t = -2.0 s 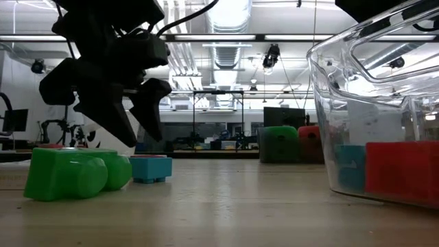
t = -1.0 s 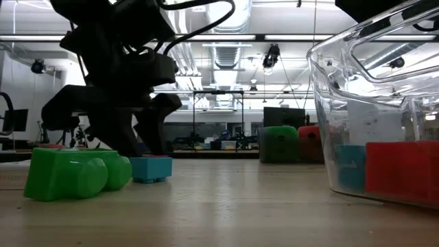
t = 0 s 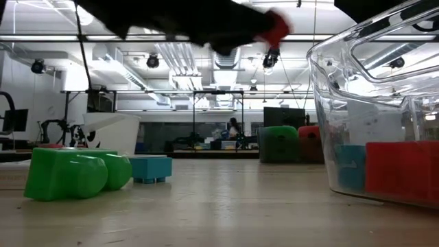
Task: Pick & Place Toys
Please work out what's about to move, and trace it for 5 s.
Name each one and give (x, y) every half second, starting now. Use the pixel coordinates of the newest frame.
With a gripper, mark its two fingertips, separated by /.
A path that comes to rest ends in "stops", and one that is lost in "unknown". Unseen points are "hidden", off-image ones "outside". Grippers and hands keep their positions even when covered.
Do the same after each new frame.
small red block: (272, 29) (342, 47) hidden hidden hidden hidden hidden hidden hidden hidden hidden
teal toy block: (150, 169) (150, 169) (150, 169) (150, 169) (154, 169) (158, 169) (165, 168) (185, 155) hidden (373, 119) (394, 143)
robot's left gripper: (275, 30)/(272, 23) (346, 51)/(346, 44) (341, 45)/(336, 24) (195, 129)/(166, 131) (166, 161)/(135, 169) (172, 167)/(143, 176) (174, 174)/(156, 182) (215, 139)/(204, 144) outside (365, 38)/(367, 28) (353, 35)/(353, 4)

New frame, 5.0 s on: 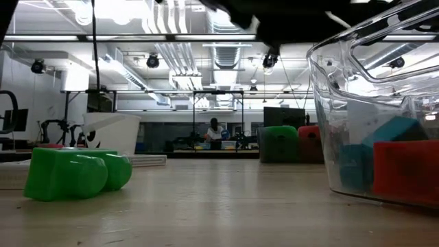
large green toy block: (77, 174) (77, 174) (77, 174) (90, 172) (154, 165) (175, 163) (179, 162) (177, 161) (180, 160) (181, 139) hidden
robot's left gripper: (353, 35)/(353, 4) (148, 68)/(85, 48) (117, 122)/(34, 120) (148, 136)/(88, 146) (179, 137)/(152, 154) (194, 126)/(168, 145) (195, 140)/(161, 160) (195, 160)/(157, 179) (183, 164)/(174, 169) (184, 141)/(184, 141) outside

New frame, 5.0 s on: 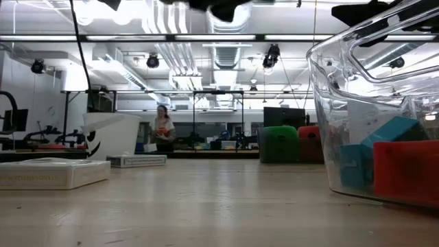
large green toy block: hidden (365, 15) (372, 57) (379, 98) (383, 123) stops
yellow toy block: hidden hidden hidden hidden hidden hidden hidden hidden (22, 208) (133, 10) (280, 1)
robot's left gripper: outside (364, 24)/(364, 24) (354, 50)/(354, 46) outside (60, 57)/outside outside outside (10, 242)/outside (18, 234)/outside (141, 36)/(75, 16) outside

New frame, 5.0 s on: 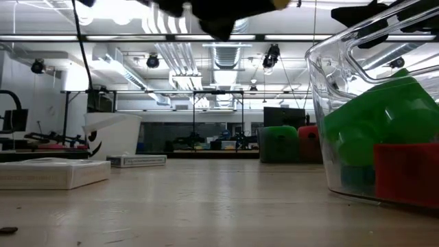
large green toy block: (383, 123) (373, 122) (363, 120) (357, 119) stops
white card box with tan lettering: (52, 174) (52, 174) (52, 174) (52, 174) (52, 174) (52, 174) (50, 174) (47, 174) (52, 169) (73, 149) hidden
clear plastic bin: (381, 110) (376, 110) (370, 110) stops
robot's left gripper: outside outside (369, 73)/(378, 67) outside (149, 114)/(105, 115) (111, 163)/(37, 181) (103, 161)/(45, 175) (85, 159)/(27, 176) (81, 182)/(29, 206) (121, 131)/(97, 143) (55, 25)/outside

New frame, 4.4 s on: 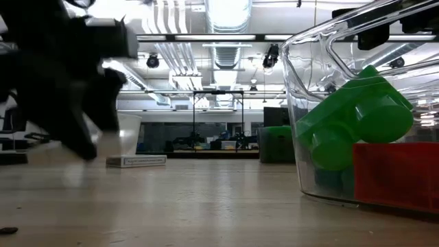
white card box with dark lettering: (136, 161) (136, 161) (136, 161) (136, 161) (136, 161) (136, 161) (136, 161) (136, 161) (136, 161) (137, 158) (129, 124)
robot's left gripper: (114, 147)/(88, 164) (93, 43)/(50, 12) outside outside outside outside (144, 121)/(147, 124) (138, 146)/(150, 145) (134, 160)/(146, 162) (131, 163)/(138, 167) (152, 141)/(154, 142)

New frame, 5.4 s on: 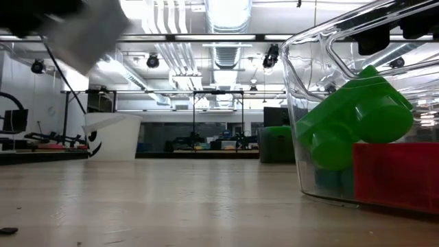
robot's left gripper: (118, 46)/(90, 15) outside outside outside outside outside outside outside (40, 28)/outside (82, 40)/(46, 23) (119, 76)/(104, 67)
robot's right gripper: outside/(334, 24) outside/(333, 25) outside/(333, 25) outside/(333, 25) outside/(333, 25) outside/(333, 22) outside/(335, 15) outside/(333, 24) outside outside/(374, 19) (382, 26)/(351, 47)

